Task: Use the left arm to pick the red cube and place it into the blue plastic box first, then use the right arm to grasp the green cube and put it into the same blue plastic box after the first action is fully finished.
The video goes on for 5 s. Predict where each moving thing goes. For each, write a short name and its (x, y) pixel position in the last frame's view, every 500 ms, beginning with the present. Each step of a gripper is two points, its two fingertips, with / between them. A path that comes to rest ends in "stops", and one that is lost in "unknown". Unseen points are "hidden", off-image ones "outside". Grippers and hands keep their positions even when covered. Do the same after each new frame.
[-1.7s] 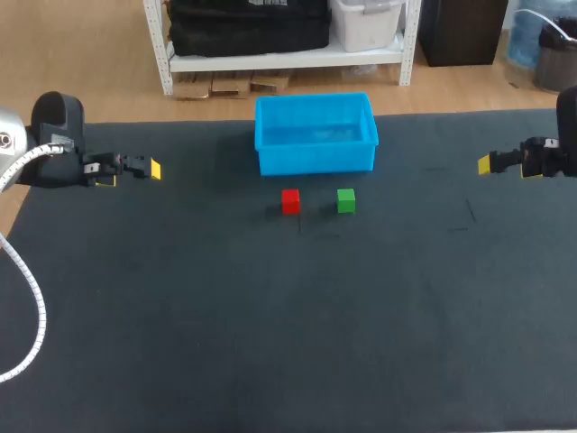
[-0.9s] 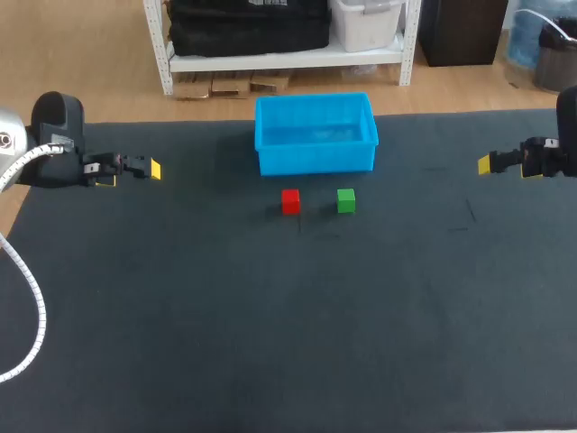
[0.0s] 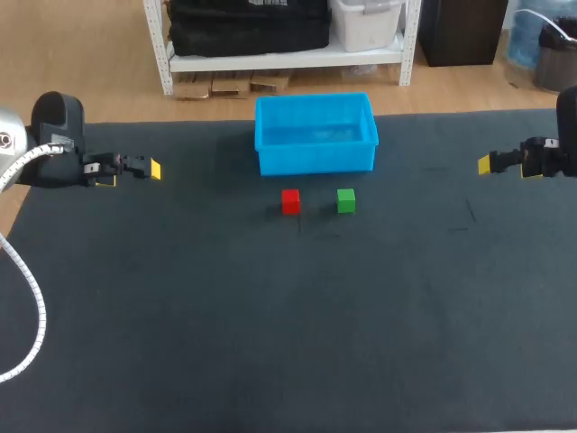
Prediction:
robot's left gripper: (114, 180)/(155, 175) (116, 181)/(158, 177) (148, 170)/(190, 165) (180, 167)/(226, 163) (188, 163)/(236, 160) (189, 166)/(236, 162) (215, 164)/(265, 160) (238, 168)/(287, 165) (251, 173)/(301, 172) (256, 180)/(305, 178) (258, 192)/(305, 190)

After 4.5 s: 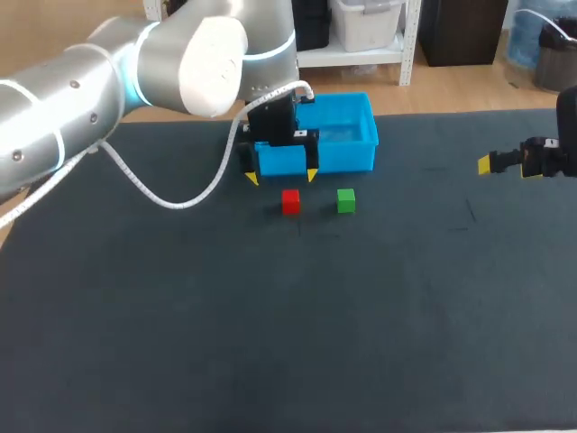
red cube: (290, 201) (290, 201) (290, 200) (290, 195) (290, 191) (287, 182) (276, 160) (268, 150) (265, 138) (268, 124) (274, 116)
robot's left gripper: (256, 180)/(304, 178) (258, 193)/(305, 190) (261, 202)/(307, 199) (266, 204)/(303, 202) (278, 202)/(293, 202) (279, 181)/(295, 180) (267, 154)/(284, 154) (260, 154)/(277, 154) (256, 140)/(273, 141) (259, 125)/(275, 126) (268, 116)/(283, 117)

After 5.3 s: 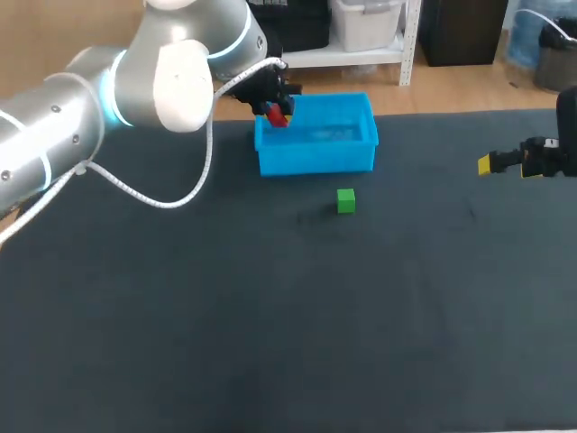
red cube: (277, 115) (281, 122) (283, 131) (286, 140) (289, 152) stops
robot's left gripper: (270, 117)/(285, 118) (275, 123)/(289, 124) (276, 133)/(291, 133) (274, 135)/(298, 135) (271, 123)/(313, 125) (268, 100)/(312, 104) (256, 96)/(300, 103) (230, 119)/(275, 127) (207, 147)/(252, 156) (192, 172)/(236, 182) (190, 170)/(230, 184)

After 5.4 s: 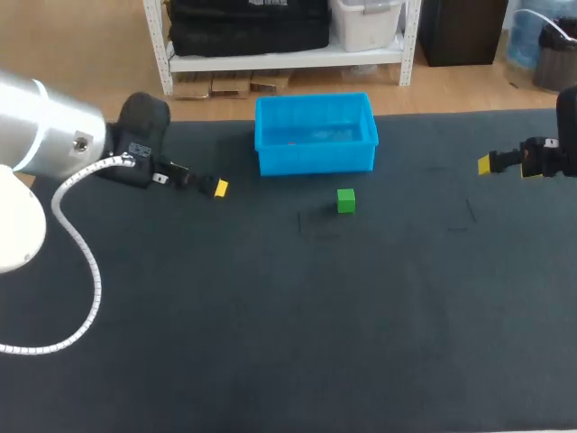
robot's right gripper: (480, 170)/(520, 173) (480, 170)/(520, 173) (464, 161)/(506, 155) (421, 158)/(466, 142) (387, 158)/(434, 146) (390, 159)/(436, 147) (370, 167)/(421, 159) (346, 174)/(395, 169) (333, 186)/(381, 180) (331, 199)/(377, 193) (325, 206)/(370, 198)

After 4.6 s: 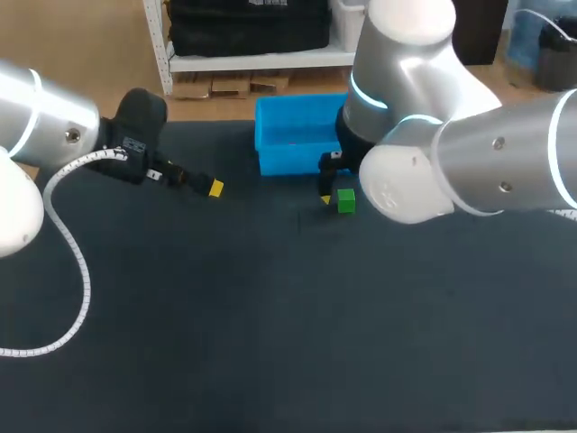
green cube: (346, 200) (346, 200) (346, 200) (348, 200) (349, 194) (347, 169) (351, 145) (356, 132) (354, 123) (346, 114) (342, 113)
robot's right gripper: (329, 201)/(376, 194) (325, 206)/(370, 197) (324, 205)/(368, 196) (335, 205)/(360, 199) (340, 200)/(356, 197) (337, 174)/(352, 172) (337, 143)/(353, 140) (347, 134)/(364, 132) (343, 126)/(359, 125) (337, 113)/(352, 112) (331, 114)/(346, 113)

